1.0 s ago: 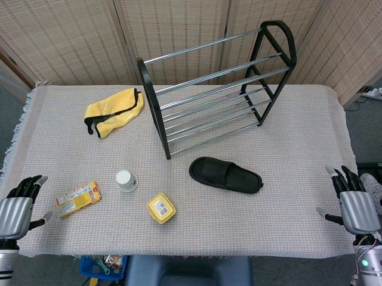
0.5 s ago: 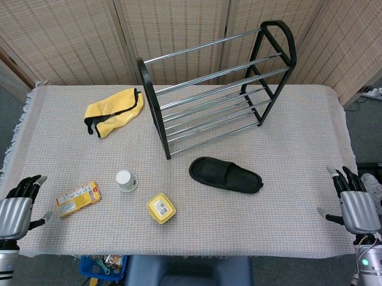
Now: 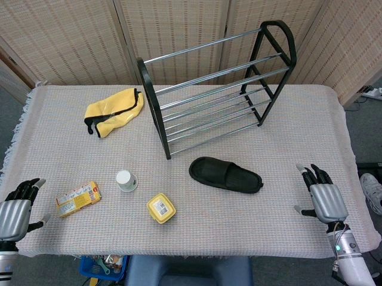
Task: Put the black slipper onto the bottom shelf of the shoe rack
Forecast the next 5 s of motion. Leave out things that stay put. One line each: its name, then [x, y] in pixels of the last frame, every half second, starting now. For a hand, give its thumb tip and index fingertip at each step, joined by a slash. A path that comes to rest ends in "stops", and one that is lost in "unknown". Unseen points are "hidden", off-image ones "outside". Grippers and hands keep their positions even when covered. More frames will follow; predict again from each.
black slipper: [225, 175] [225, 175] [225, 175] [225, 175] [223, 173] [223, 172] [233, 164] [244, 158] [243, 148] [231, 138] [222, 134]
left robot hand: [49, 215]/[45, 180] [48, 220]/[45, 184] [47, 222]/[43, 186] [47, 223]/[44, 187] [46, 223]/[41, 188] [46, 223]/[41, 188] [49, 222]/[45, 186] [49, 222]/[46, 185] [49, 220]/[46, 185] stops
right robot hand: [294, 206]/[297, 164] [263, 194]/[264, 154] [241, 191]/[241, 153] [240, 192]/[241, 156] [237, 191]/[239, 155] [236, 188]/[239, 157] [244, 179]/[249, 150] [252, 174]/[259, 145] [251, 165]/[260, 136] [240, 153]/[248, 126] [230, 148]/[239, 124]

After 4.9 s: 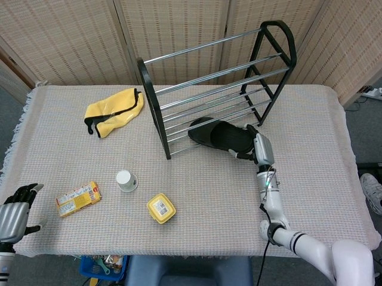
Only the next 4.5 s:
black slipper: [221, 135] [224, 128] [217, 127] [213, 126] [211, 126] stops
left robot hand: [47, 220]/[44, 185] [47, 219]/[45, 184] [50, 219]/[46, 184] [48, 223]/[47, 186] [49, 224]/[47, 187] [48, 225]/[46, 188] [49, 223]/[47, 186] [51, 219]/[49, 183] [52, 216]/[47, 180] [53, 213]/[46, 178]
right robot hand: [229, 150]/[238, 126] [232, 141]/[241, 119] [226, 141]/[235, 120] [220, 138]/[230, 120] [221, 135]/[229, 122] [219, 137]/[226, 124] [228, 141]/[235, 125] [260, 156]/[266, 131] [292, 179]/[302, 148] [318, 198]/[331, 162]

